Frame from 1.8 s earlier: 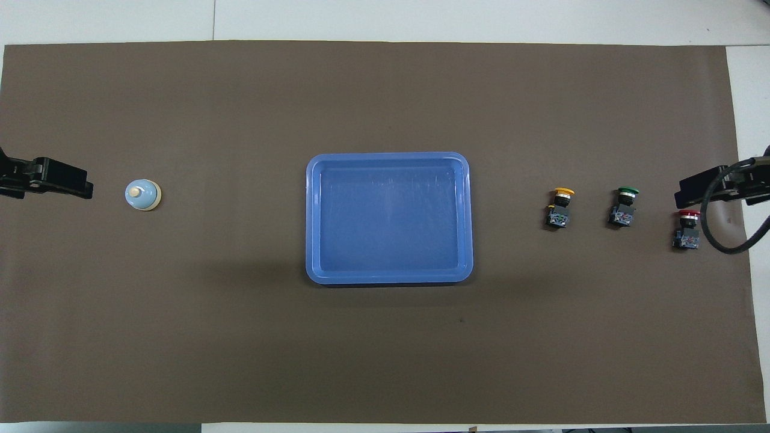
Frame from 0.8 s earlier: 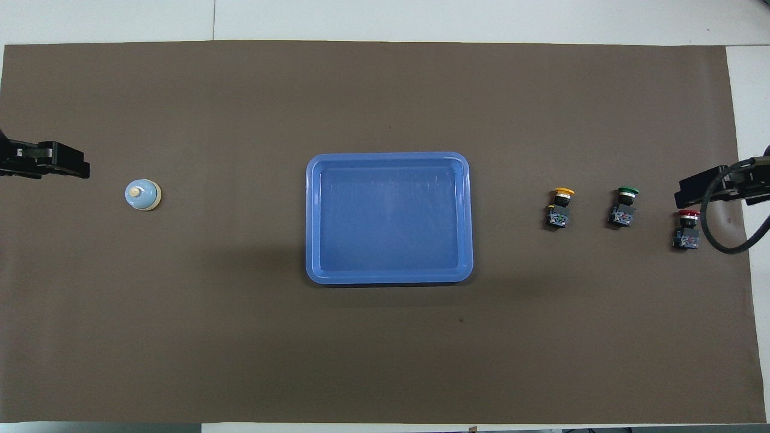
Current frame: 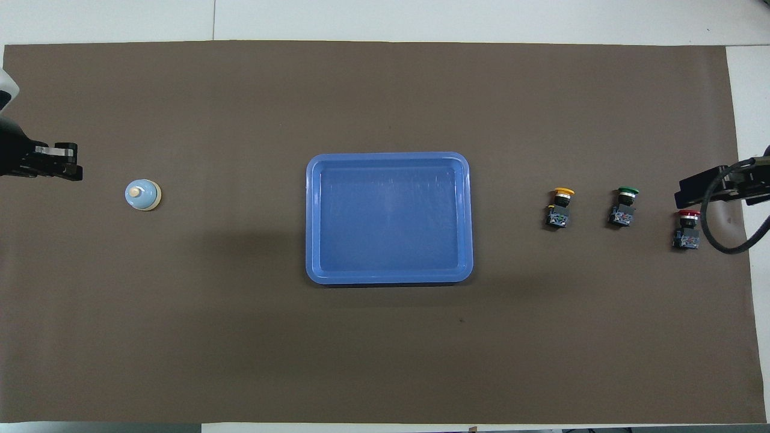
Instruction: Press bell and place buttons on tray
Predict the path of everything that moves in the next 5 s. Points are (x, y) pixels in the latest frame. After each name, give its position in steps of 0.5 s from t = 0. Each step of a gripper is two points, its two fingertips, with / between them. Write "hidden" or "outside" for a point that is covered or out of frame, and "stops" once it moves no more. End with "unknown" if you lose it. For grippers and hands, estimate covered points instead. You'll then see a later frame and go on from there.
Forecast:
robot's left gripper: (74, 173)/(73, 173) (95, 160)/(94, 160) (105, 161)/(105, 161) (119, 174)/(119, 174) (131, 183)/(131, 183) (127, 184)/(127, 184) (75, 189)/(75, 189) (76, 220)/(59, 220) (93, 216)/(31, 217) (87, 216)/(25, 218) (86, 216)/(24, 218)
robot's right gripper: (747, 198)/(681, 201) (747, 198)/(681, 201) (747, 198)/(681, 201) (747, 198)/(681, 201) (747, 198)/(681, 201) (747, 198)/(681, 201) (748, 198)/(681, 201) (748, 203)/(682, 205) (735, 205)/(670, 208) (634, 224)/(579, 219) (594, 228)/(551, 219)

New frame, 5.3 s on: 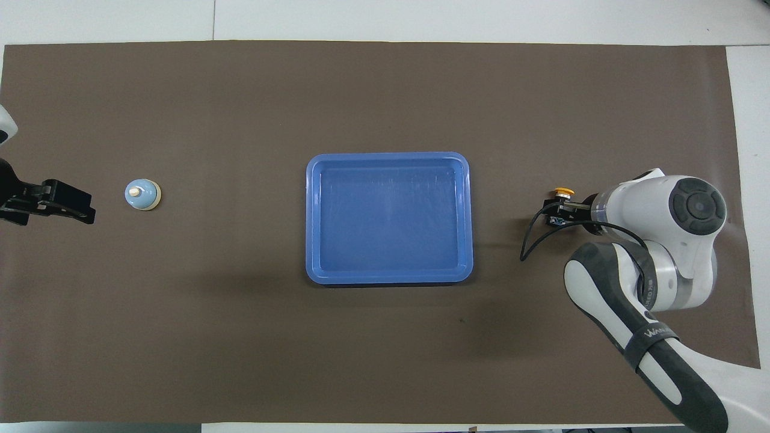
yellow push button: (559, 209) (560, 209) (557, 203) (502, 206) (432, 218) stops
robot's right gripper: (591, 225)/(550, 215) (577, 224)/(543, 215) (565, 214)/(546, 210) (478, 216)/(457, 217) (440, 228)/(421, 230) (443, 226)/(424, 228) (486, 212)/(443, 208) (587, 194)/(541, 182) (656, 221)/(612, 211) (648, 221)/(606, 212) (628, 217)/(609, 213)

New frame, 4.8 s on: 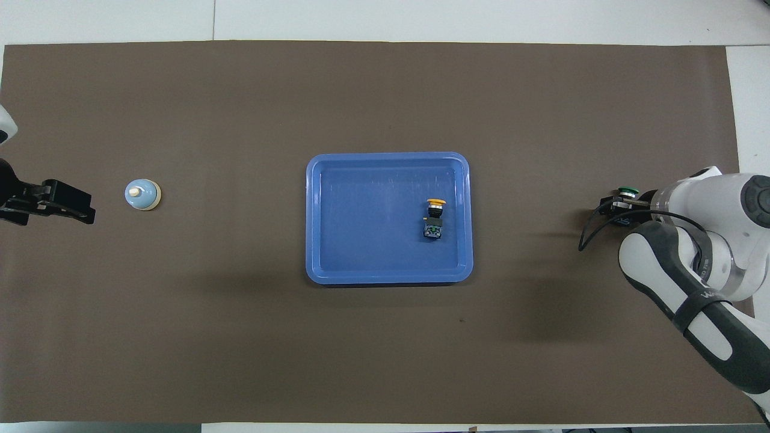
green push button: (623, 207) (617, 201) hidden hidden hidden hidden (395, 219) stops
robot's right gripper: (634, 220)/(604, 214) (622, 211)/(603, 208) (526, 197)/(505, 194) (424, 223)/(404, 219) (402, 228)/(384, 224) (414, 231)/(383, 223) (504, 198)/(456, 183) (663, 198)/(611, 185) (716, 232)/(669, 223) (712, 248)/(667, 241) (712, 248)/(670, 242)

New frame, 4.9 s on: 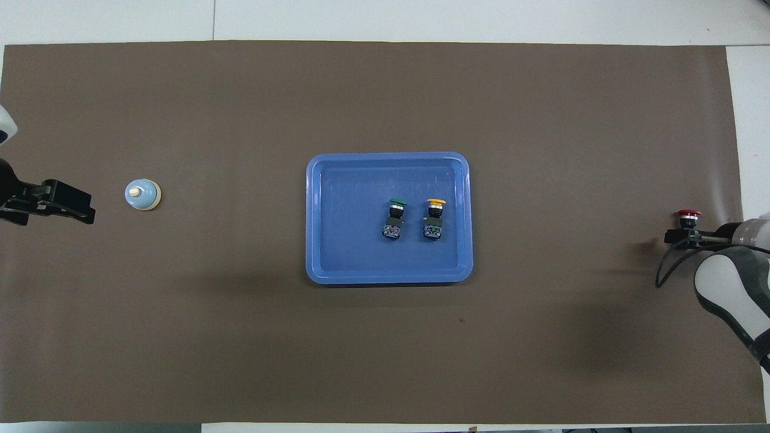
red push button: (687, 231) (685, 230) (633, 212) (581, 193) (443, 204) hidden hidden hidden hidden (344, 236) (344, 236)
robot's right gripper: (713, 249)/(671, 243) (697, 243)/(674, 240) (690, 230)/(671, 228) (597, 195)/(575, 192) (466, 214)/(444, 211) (388, 220)/(369, 216) (374, 227)/(356, 223) (357, 245)/(336, 242) (376, 249)/(331, 241) (487, 203)/(434, 193) (608, 180)/(550, 179)

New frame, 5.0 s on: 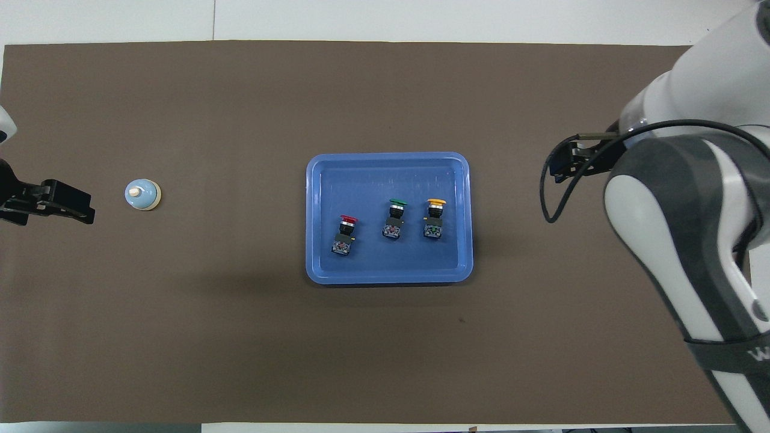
robot's left gripper: (85, 216)/(23, 218) (85, 216)/(23, 218) (85, 216)/(23, 218) (85, 216)/(23, 218) (85, 216)/(23, 218) (85, 216)/(23, 218) (85, 216)/(23, 218) (88, 193)/(28, 195) (66, 193)/(55, 195) (100, 187)/(100, 187) (115, 190)/(115, 190)
robot's right gripper: (620, 179)/(562, 178) (706, 194)/(643, 195) (735, 191)/(668, 191) stops

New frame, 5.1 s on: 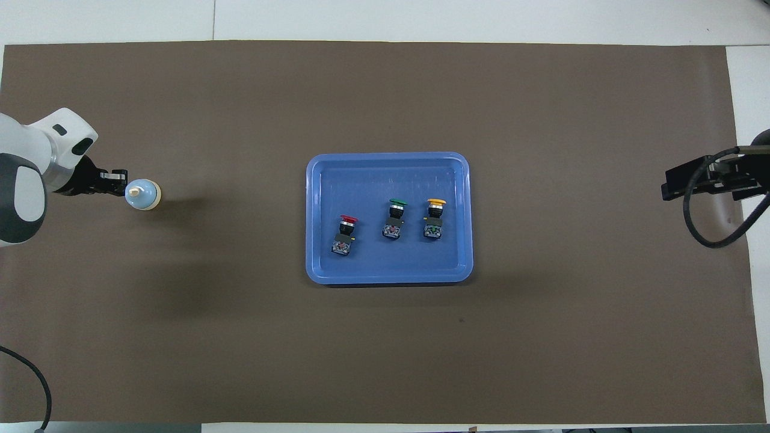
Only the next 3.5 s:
robot's left gripper: (119, 189)/(119, 189) (132, 187)/(132, 188) (104, 184)/(103, 184) (109, 203)/(66, 202) (106, 214)/(44, 215) (99, 223)/(36, 225) (89, 224)/(25, 227) (86, 222)/(22, 226)

